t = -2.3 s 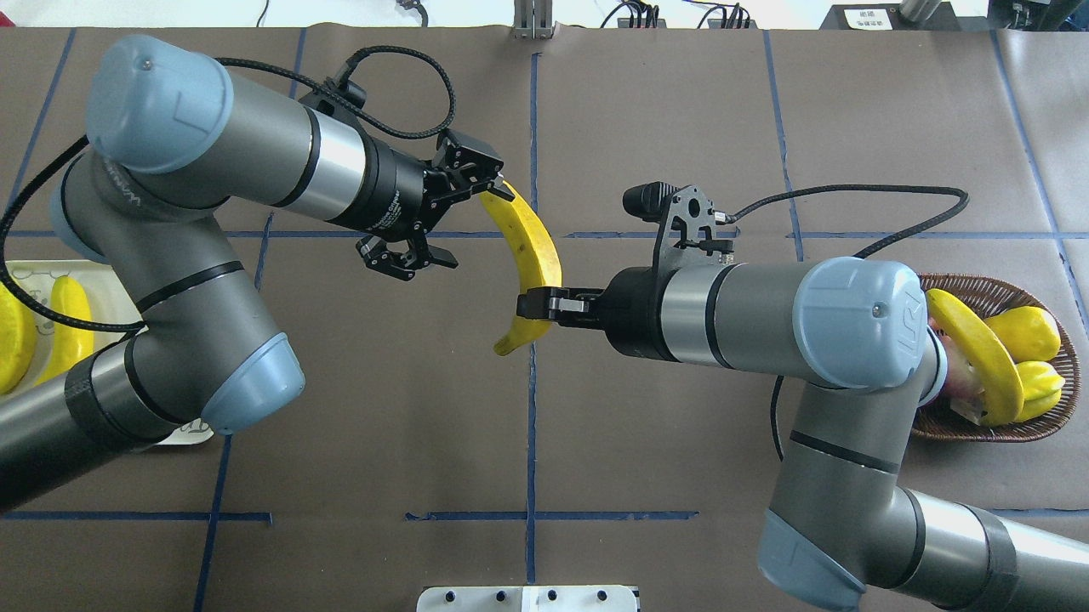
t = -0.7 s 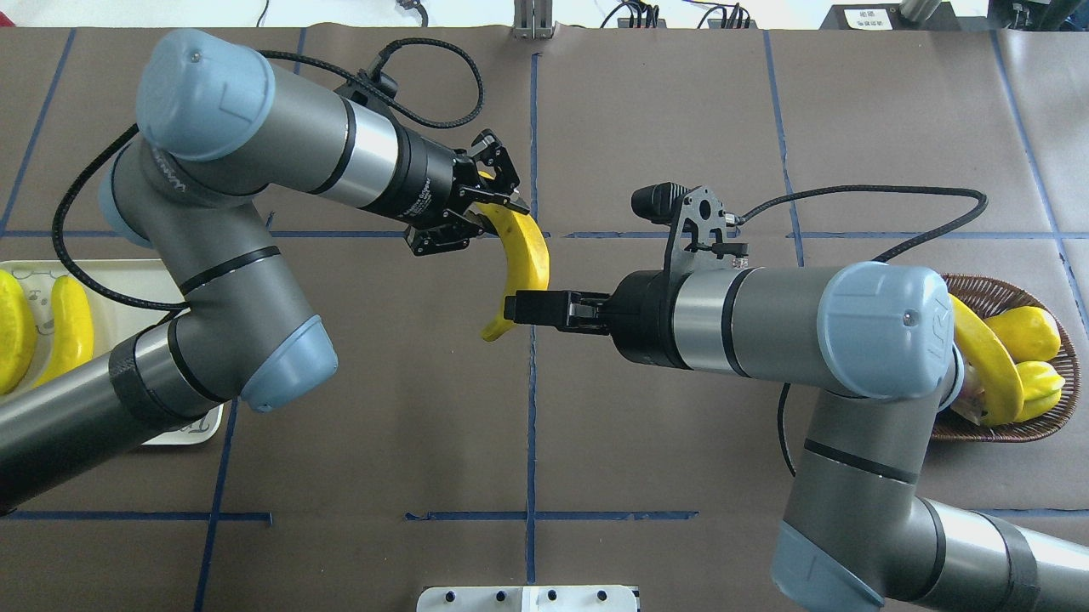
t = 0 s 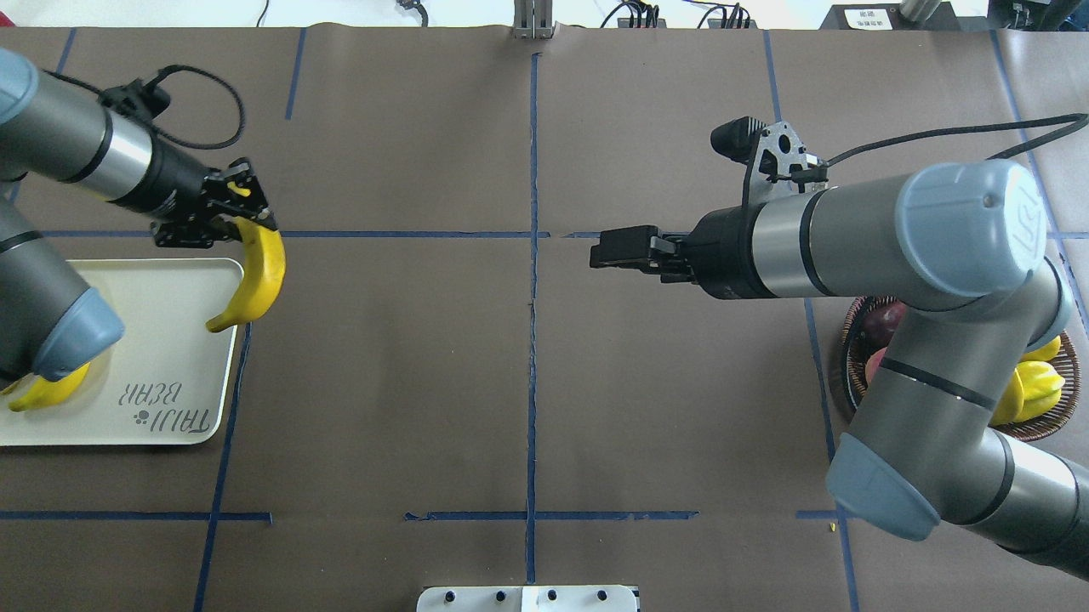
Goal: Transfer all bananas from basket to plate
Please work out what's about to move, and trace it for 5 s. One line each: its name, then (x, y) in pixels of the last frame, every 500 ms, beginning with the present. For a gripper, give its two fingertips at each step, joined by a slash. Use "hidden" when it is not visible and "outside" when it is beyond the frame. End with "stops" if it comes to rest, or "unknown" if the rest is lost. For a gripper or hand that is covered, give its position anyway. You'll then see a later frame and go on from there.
yellow banana: (257, 267) (130, 333) (104, 334) (104, 333) (104, 333) (104, 333) (104, 333) (104, 333) (104, 333) hidden hidden
yellow banana: (982, 354) (982, 354) (982, 354) (982, 354) (982, 354) (982, 354) (982, 354) (991, 349) (1002, 344) (935, 323) (805, 289)
robot's left gripper: (267, 233)/(285, 220) (128, 303)/(148, 293) (84, 305)/(106, 296) (86, 305)/(150, 280) (122, 293)/(191, 265) (145, 288)/(215, 260) (152, 288)/(222, 260) (153, 288)/(223, 260) (154, 288)/(223, 260) (157, 288)/(226, 260) (236, 289)/(303, 258)
robot's right gripper: (590, 261)/(655, 274) (624, 236)/(689, 254) (645, 226)/(711, 243) (718, 235)/(783, 241) (854, 278)/(918, 270) (963, 320)/(1025, 300) (961, 353)/(1021, 330) (961, 369)/(1017, 347) (978, 367)/(1003, 357) (1006, 335)/(1032, 325) (846, 258)/(870, 256)

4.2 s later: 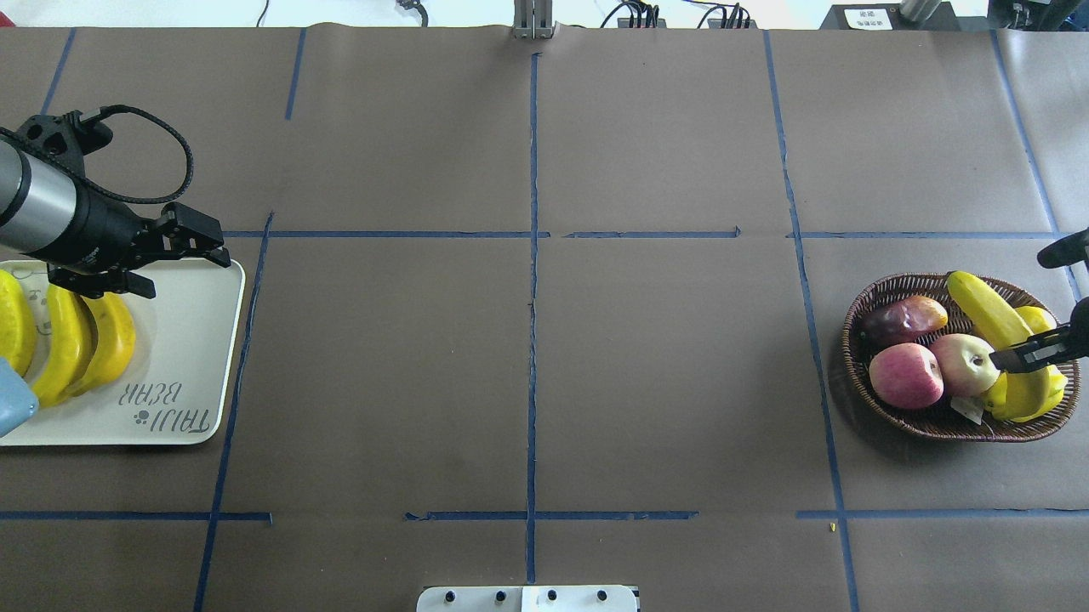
yellow banana: (1007, 342) (877, 307) (747, 273) (645, 274) (575, 314) (555, 329) (553, 333) (553, 335) (535, 338) (426, 305) (285, 323)
robot's left gripper: (154, 288)/(224, 260) (176, 288)/(245, 260) (286, 283)/(351, 248) (375, 263)/(428, 219) (462, 283)/(519, 241) (494, 289)/(551, 248) (516, 296)/(574, 256) (540, 306)/(575, 284) (545, 296)/(564, 284) (451, 259)/(470, 247) (266, 297)/(288, 290)
robot's right gripper: (994, 359)/(1018, 349) (963, 302)/(988, 294) (752, 252)/(776, 253) (609, 293)/(634, 295) (549, 335)/(574, 335) (535, 343)/(561, 342) (534, 345)/(560, 344) (531, 348)/(560, 346) (518, 345)/(582, 342) (554, 338)/(618, 336) (671, 249)/(734, 261)

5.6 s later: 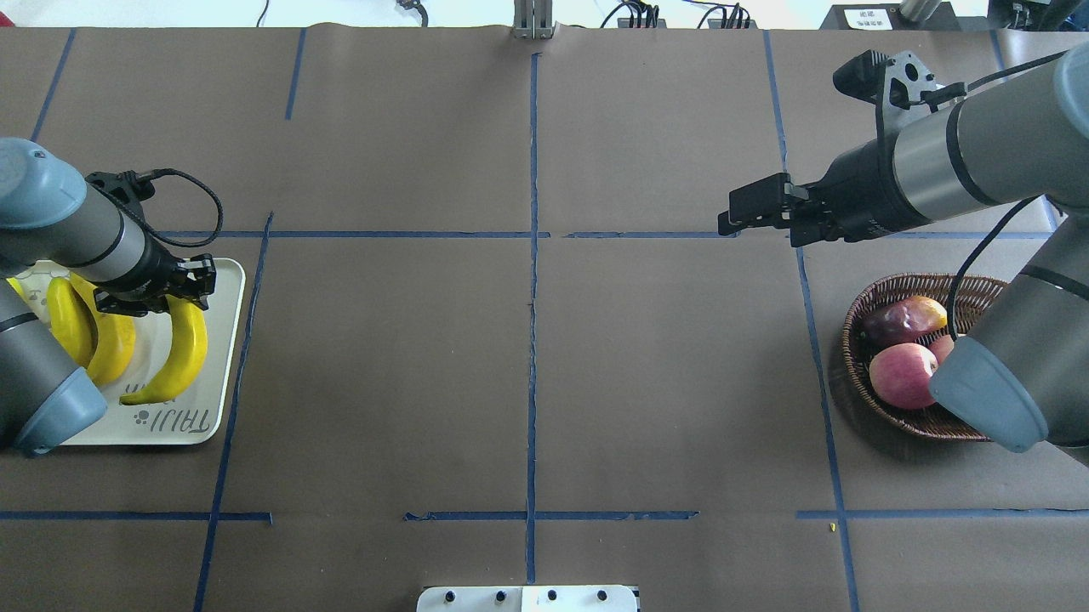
robot's left gripper: (168, 308)/(191, 301) (112, 288)/(177, 273) (24, 248)/(102, 243) outside outside outside outside outside stops
robot's right gripper: (722, 226)/(788, 236) (755, 218)/(821, 229) (860, 217)/(928, 208) (1005, 191)/(1065, 178) (1079, 185)/outside outside outside outside outside outside outside

